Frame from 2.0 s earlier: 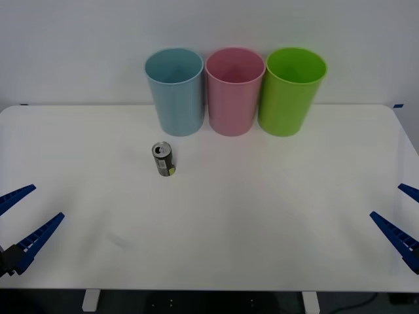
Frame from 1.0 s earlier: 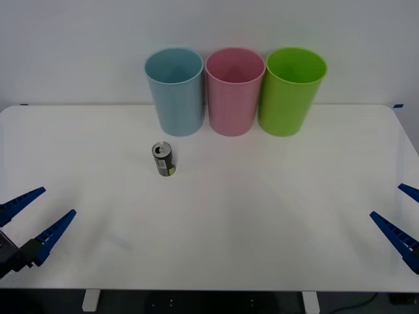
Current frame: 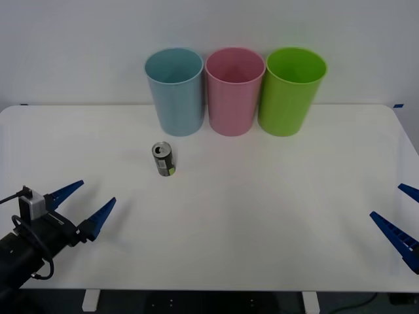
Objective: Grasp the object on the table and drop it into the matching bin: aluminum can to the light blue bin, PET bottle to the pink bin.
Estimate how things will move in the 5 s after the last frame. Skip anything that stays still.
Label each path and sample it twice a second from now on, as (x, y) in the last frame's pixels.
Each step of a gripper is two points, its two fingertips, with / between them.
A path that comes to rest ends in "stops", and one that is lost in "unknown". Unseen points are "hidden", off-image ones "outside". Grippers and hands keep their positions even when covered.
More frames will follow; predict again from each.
black aluminum can: (164, 159) (164, 159) (164, 159) (164, 159) (164, 159) (164, 159) (164, 159) (164, 159) (165, 158) (148, 153) (127, 141)
robot's left gripper: (112, 198)/(82, 183) (129, 193)/(100, 177) (143, 190)/(114, 174) (154, 181)/(126, 171) (168, 172)/(139, 164) (178, 164)/(148, 156) (184, 157)/(154, 150) (180, 156)/(158, 151) (171, 153)/(169, 153) (155, 147)/(153, 147) (132, 136)/(130, 136)

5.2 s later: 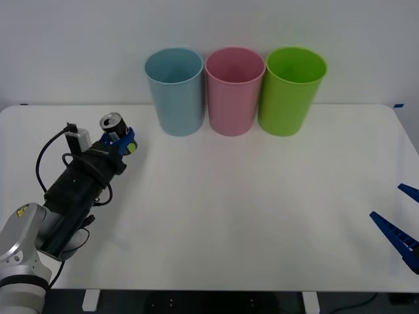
black aluminum can: (118, 134) (118, 100) (122, 60) (139, 38) (158, 34) (161, 33) hidden hidden hidden hidden hidden
robot's left gripper: (125, 126)/(123, 125) (126, 90)/(124, 90) (126, 48)/(124, 48) (147, 27)/(144, 28) (165, 28)/(163, 28) (166, 27)/(164, 27) (173, 28)/(161, 27) (184, 28)/(149, 27) (185, 30)/(151, 29) (184, 38)/(153, 37) (166, 60)/(138, 55)

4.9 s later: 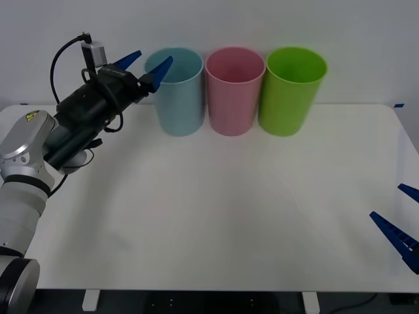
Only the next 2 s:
robot's left gripper: (169, 57)/(140, 52) (145, 82)/(118, 71) (122, 110)/(93, 91) (98, 133)/(67, 110) (77, 152)/(46, 128)

